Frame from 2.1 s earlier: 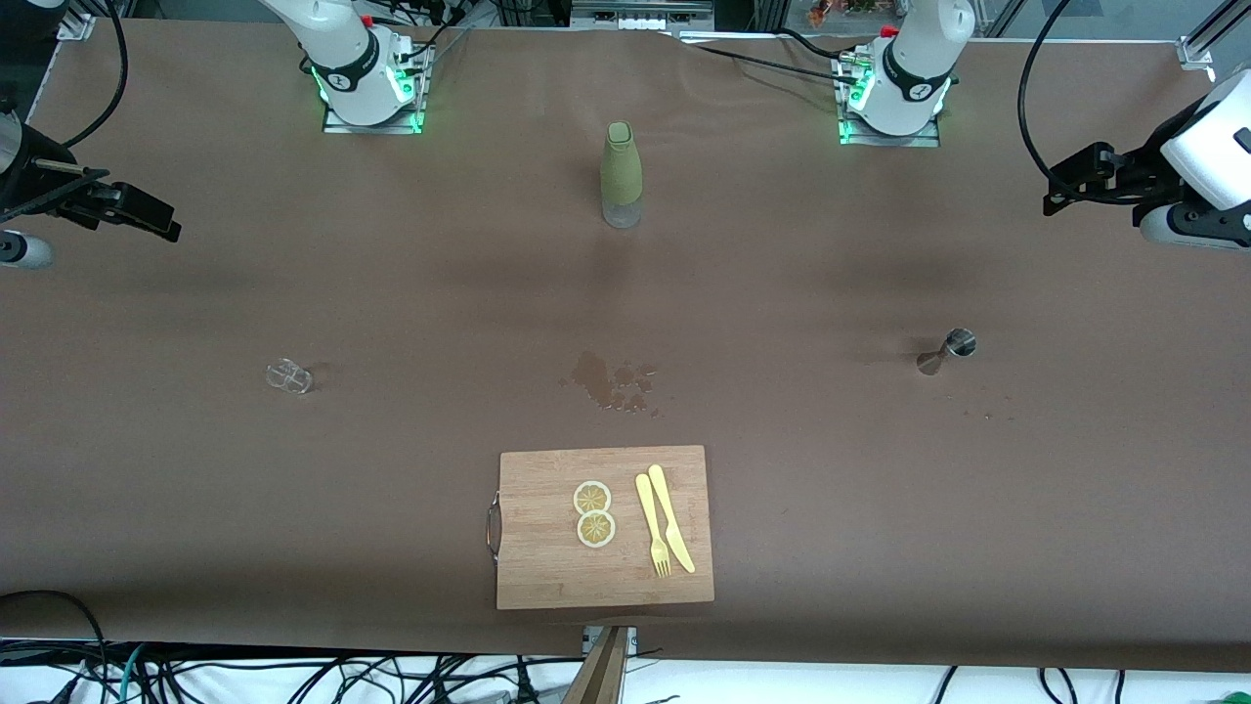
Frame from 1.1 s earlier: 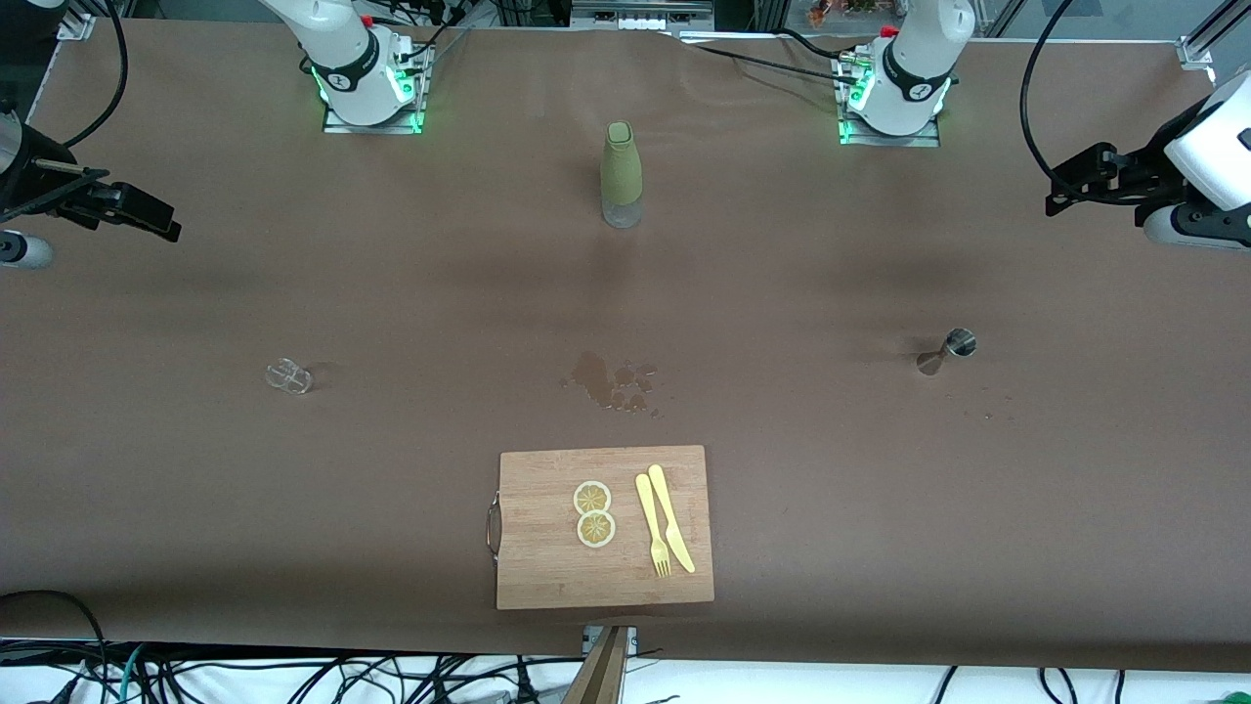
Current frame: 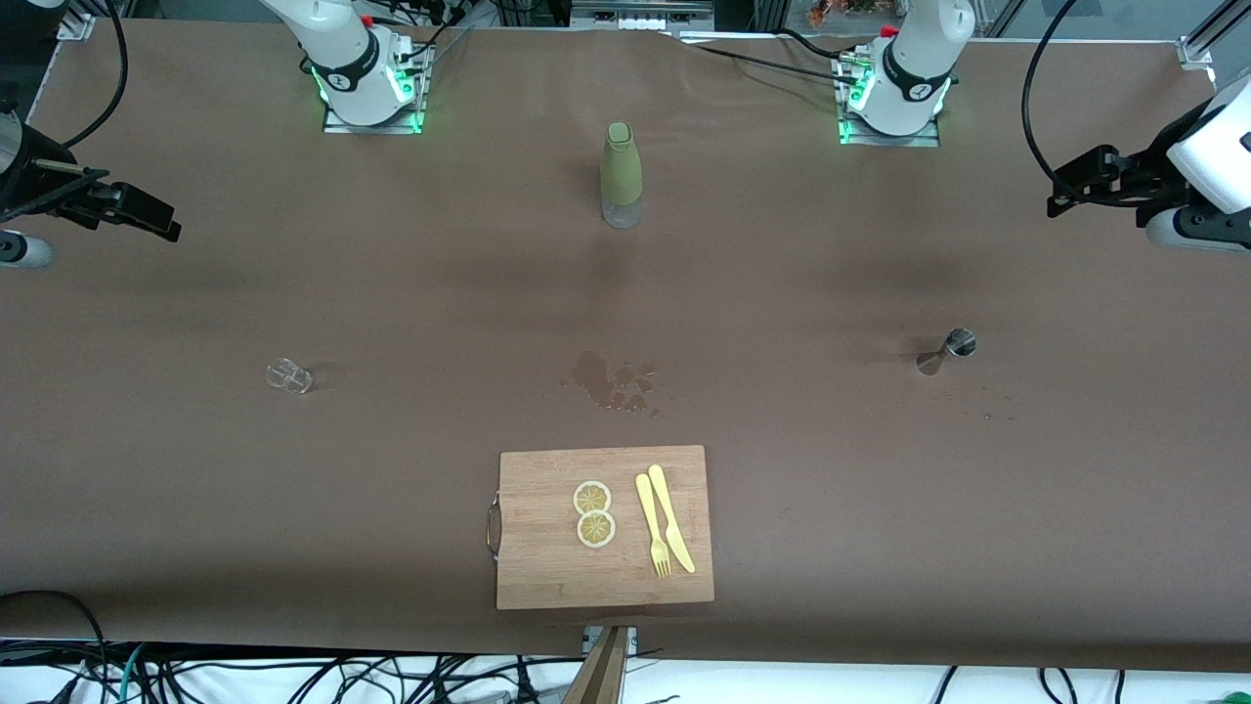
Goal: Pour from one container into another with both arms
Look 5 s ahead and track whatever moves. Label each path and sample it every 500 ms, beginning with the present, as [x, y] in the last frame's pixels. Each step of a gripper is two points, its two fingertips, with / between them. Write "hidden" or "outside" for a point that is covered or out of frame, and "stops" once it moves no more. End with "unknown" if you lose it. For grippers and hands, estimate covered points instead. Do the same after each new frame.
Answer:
robot's left gripper: [1052, 208]/[1133, 217] [1054, 211]/[1134, 219] [1063, 211]/[1143, 218] [1065, 209]/[1145, 216] [1045, 224]/[1122, 230] [1035, 215]/[1109, 221] [1052, 215]/[1124, 231] [1063, 212]/[1132, 234] [1012, 209]/[1081, 222] [1045, 215]/[1111, 234] [1070, 244]/[1119, 279]
robot's right gripper: [99, 223]/[173, 235] [99, 223]/[173, 235] [99, 223]/[173, 235] [99, 223]/[173, 235] [99, 223]/[174, 235] [99, 223]/[174, 235] [100, 223]/[174, 235] [101, 224]/[175, 235] [126, 242]/[200, 241] [157, 274]/[221, 250] [184, 298]/[235, 266]

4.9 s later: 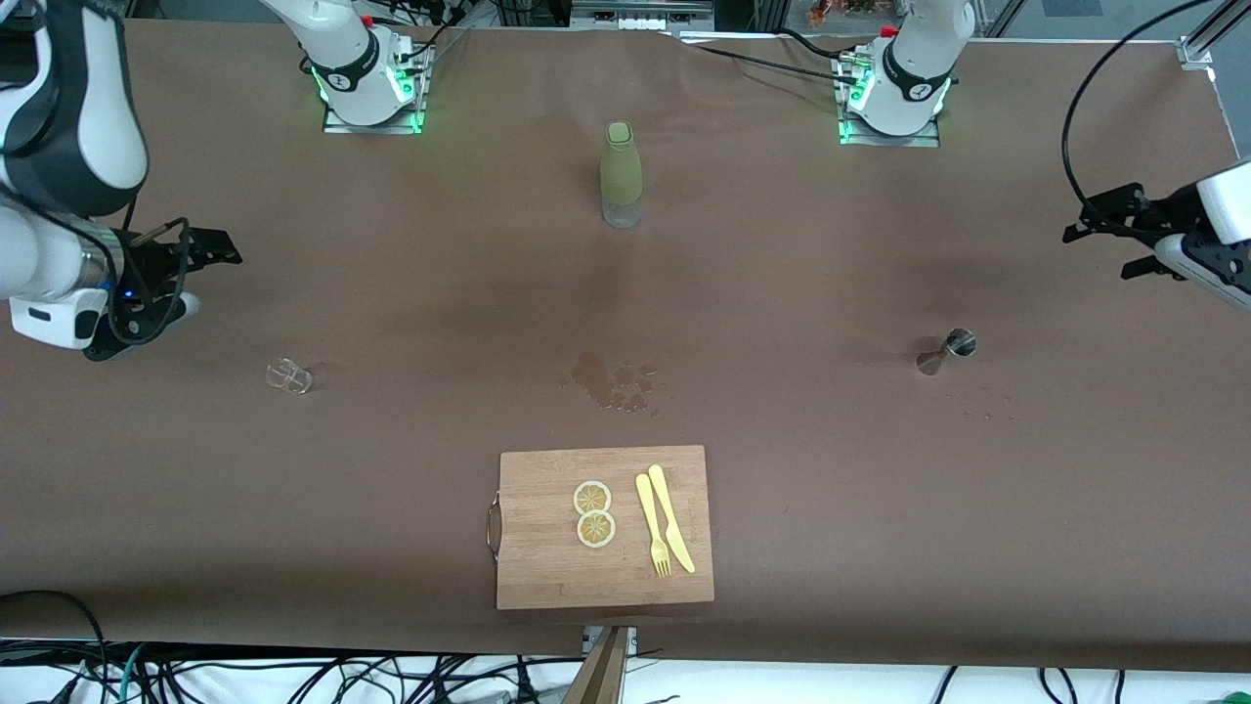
robot's left gripper: [1066, 236]/[1120, 269] [1055, 267]/[1090, 311] [1023, 294]/[1041, 346] [1015, 313]/[1030, 365] [976, 322]/[988, 374] [965, 319]/[975, 371] [947, 324]/[956, 374] [932, 333]/[940, 382] [923, 333]/[931, 381] [913, 346]/[919, 377] [911, 358]/[912, 365]
robot's right gripper: [178, 288]/[234, 258] [197, 325]/[236, 290] [200, 358]/[217, 310] [229, 397]/[246, 346] [229, 404]/[249, 353] [253, 412]/[269, 362] [279, 410]/[292, 361] [289, 410]/[301, 361] [293, 405]/[303, 361] [297, 400]/[305, 363] [302, 396]/[307, 368]

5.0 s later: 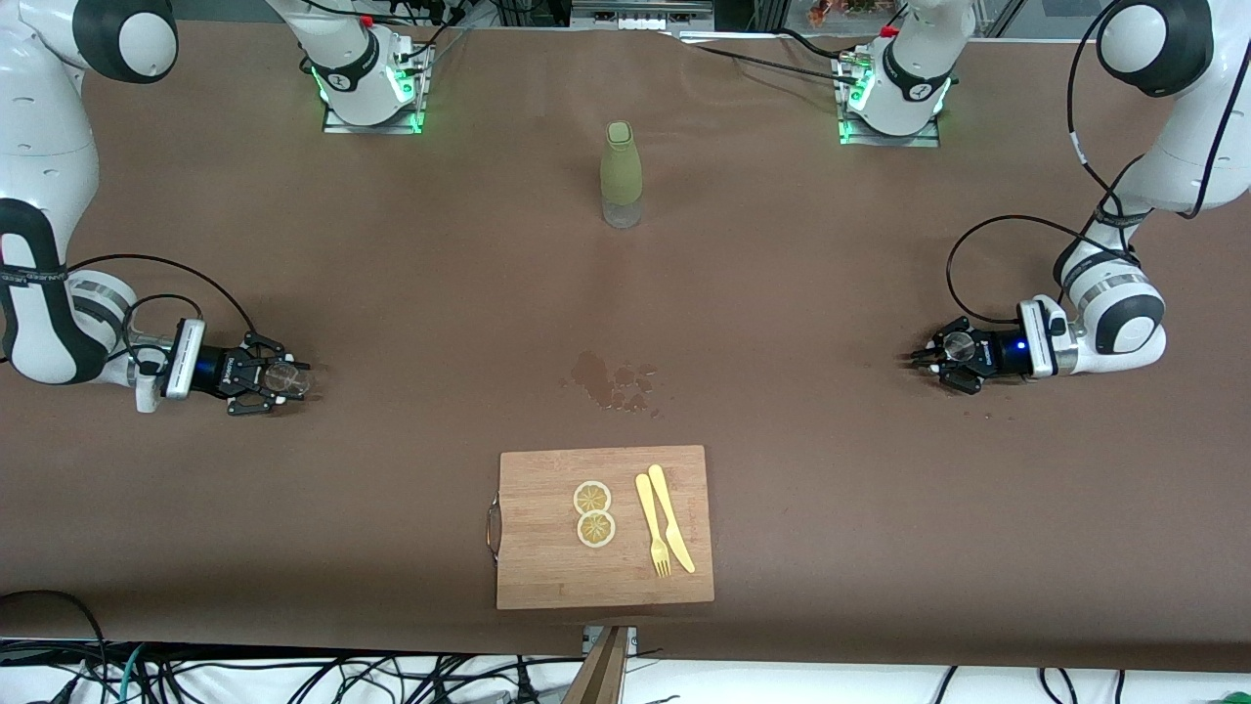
small clear glass: [287, 379] [287, 379] [287, 387] [292, 402] [305, 415] [336, 425] [399, 423] [461, 412] [508, 399] [545, 384] [576, 368]
metal jigger: [946, 352] [946, 352] [951, 358] [930, 361] [899, 367] [852, 378] [801, 395] [750, 397] [709, 390] [672, 377] [645, 366]
robot's left gripper: [911, 356]/[912, 367] [912, 360]/[912, 364] [917, 363]/[918, 367] [899, 362]/[899, 367] [860, 365]/[860, 370] [811, 379]/[811, 385] [762, 398]/[762, 403] [716, 406]/[717, 411] [676, 395]/[676, 400] [638, 384]/[639, 390] [611, 371]/[612, 376]
robot's right gripper: [301, 396]/[307, 368] [305, 395]/[310, 369] [305, 402]/[310, 377] [303, 422]/[309, 395] [320, 435]/[327, 407] [355, 445]/[363, 416] [413, 443]/[423, 414] [465, 430]/[477, 403] [501, 415]/[515, 388] [531, 400]/[545, 374] [559, 385]/[573, 359]

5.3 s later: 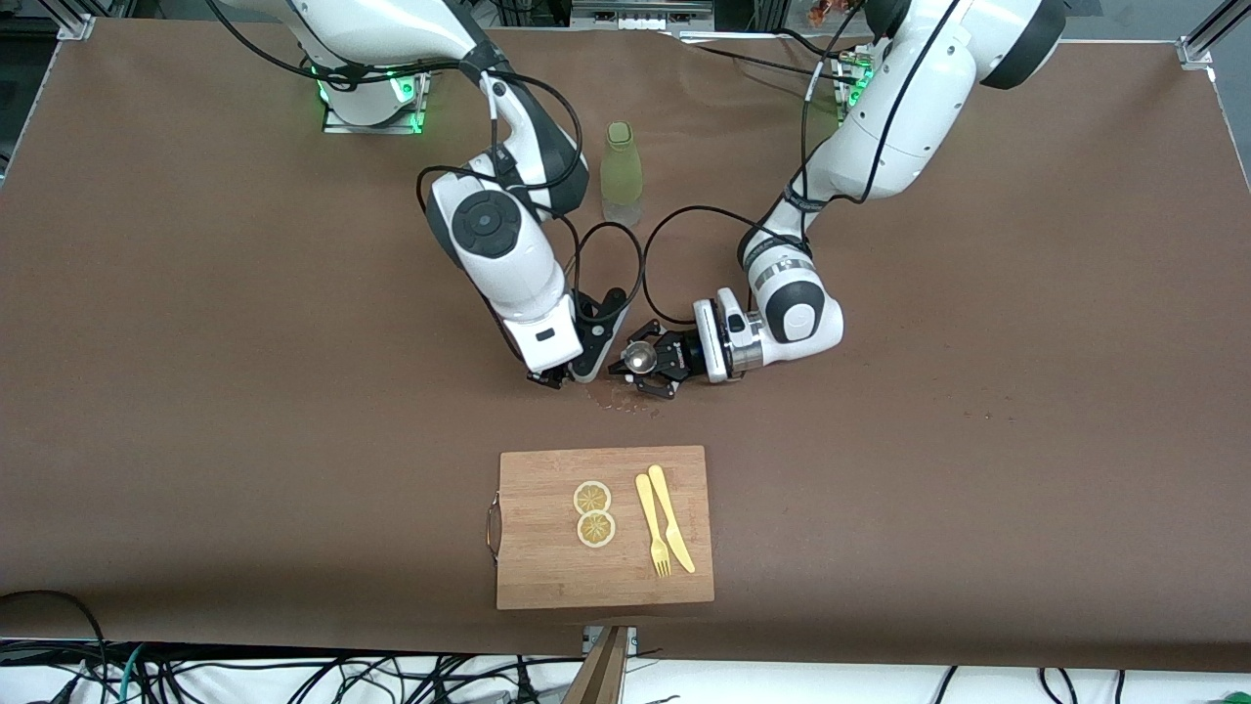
small clear glass: [590, 362] [594, 360] [592, 356] [585, 345] [577, 339] [574, 333] [578, 327] [577, 331] stops
metal jigger: [637, 362] [627, 356] [622, 352] stops
robot's left gripper: [606, 370]/[607, 375] [594, 364]/[595, 369] [588, 362]/[589, 367] stops
robot's right gripper: [567, 380]/[580, 354] [571, 378]/[583, 353] [575, 376]/[585, 351] [577, 365]/[584, 340] [574, 363]/[580, 339] [573, 352]/[578, 327] [580, 347]/[583, 322] [577, 356]/[580, 332] [576, 359]/[577, 335] stops

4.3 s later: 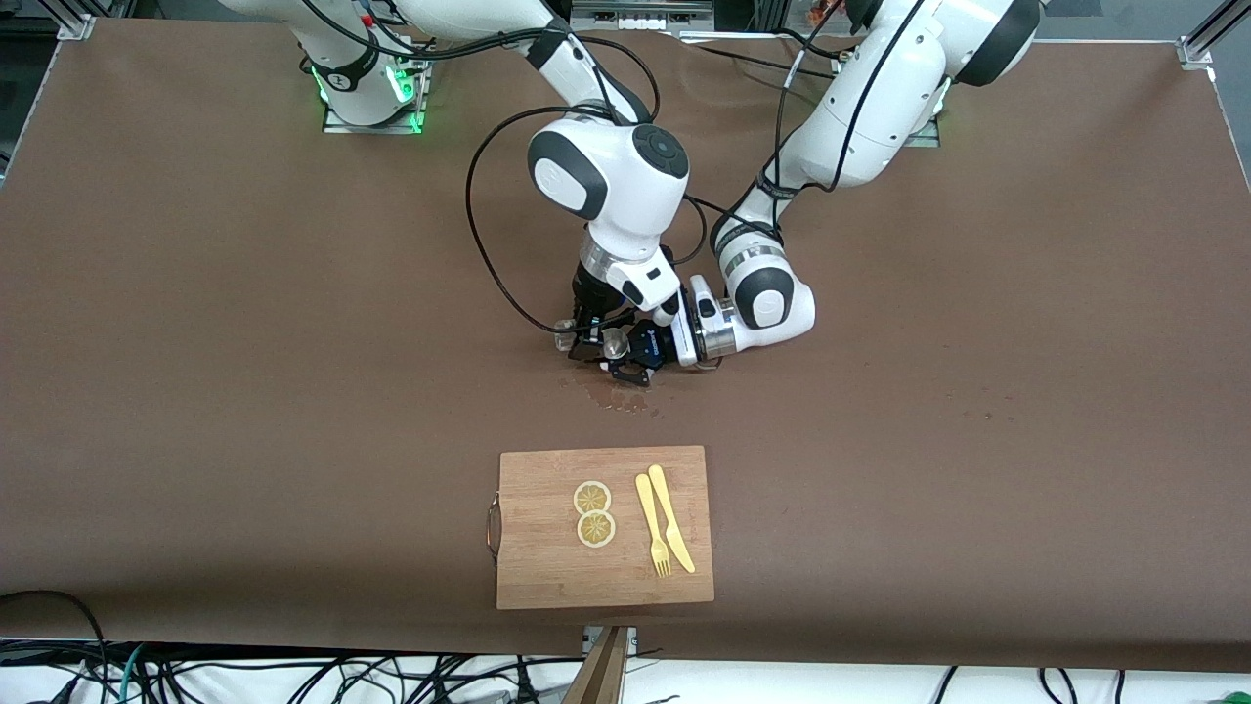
small clear glass: [575, 336] [577, 340] [579, 343] [577, 344] [577, 351] [551, 387] [474, 402] [401, 400] [338, 389] [314, 380] [311, 390]
metal jigger: [614, 350] [614, 350] [614, 350] [614, 350] [617, 357] [635, 372] [684, 401] [744, 416] [816, 424] [897, 401] [954, 385]
robot's left gripper: [582, 359]/[583, 363] [582, 359]/[583, 363] [582, 359]/[583, 364] [583, 360]/[584, 365] [587, 366]/[588, 371] [602, 384]/[604, 389] [648, 422]/[650, 427] [703, 438]/[705, 444] [774, 439]/[776, 444] [855, 411]/[856, 416] [915, 394]/[917, 399]
robot's right gripper: [573, 359]/[573, 336] [577, 362]/[576, 339] [579, 368]/[579, 344] [578, 368]/[578, 345] [581, 373]/[582, 347] [543, 403]/[553, 374] [466, 424]/[480, 393] [398, 428]/[412, 398] [355, 413]/[368, 384] [331, 401]/[344, 375] [326, 410]/[338, 385]

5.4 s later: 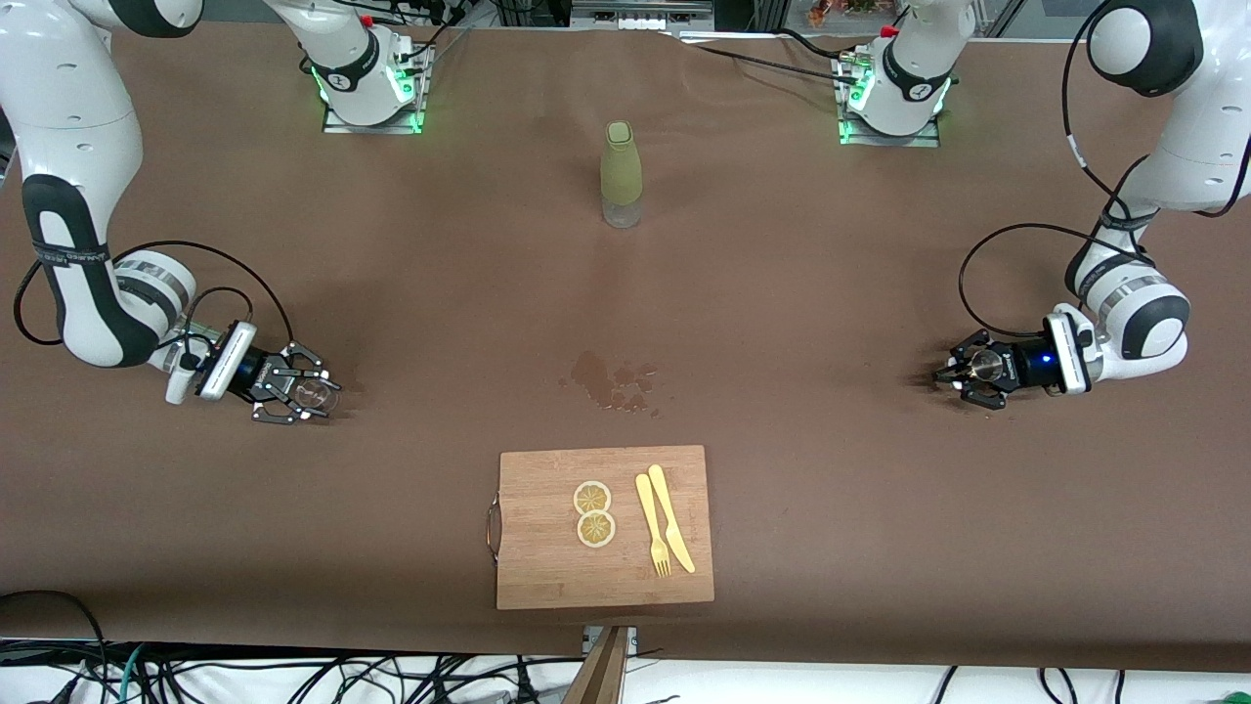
robot's left gripper: [932, 377]/[933, 382] [932, 370]/[933, 375] [933, 365]/[934, 370] [932, 364]/[934, 372] [934, 344]/[943, 386] [961, 340]/[972, 389] [1014, 329]/[1024, 380] [1081, 319]/[1088, 374] [1118, 306]/[1129, 367] [1095, 290]/[1116, 349] [1067, 267]/[1104, 318]
robot's right gripper: [327, 415]/[339, 390] [314, 425]/[336, 378] [279, 424]/[302, 375] [207, 388]/[236, 338] [189, 349]/[237, 311] [232, 325]/[295, 314] [202, 272]/[272, 275] [100, 224]/[177, 237] [75, 222]/[152, 237] [89, 224]/[166, 238] [89, 227]/[166, 241]

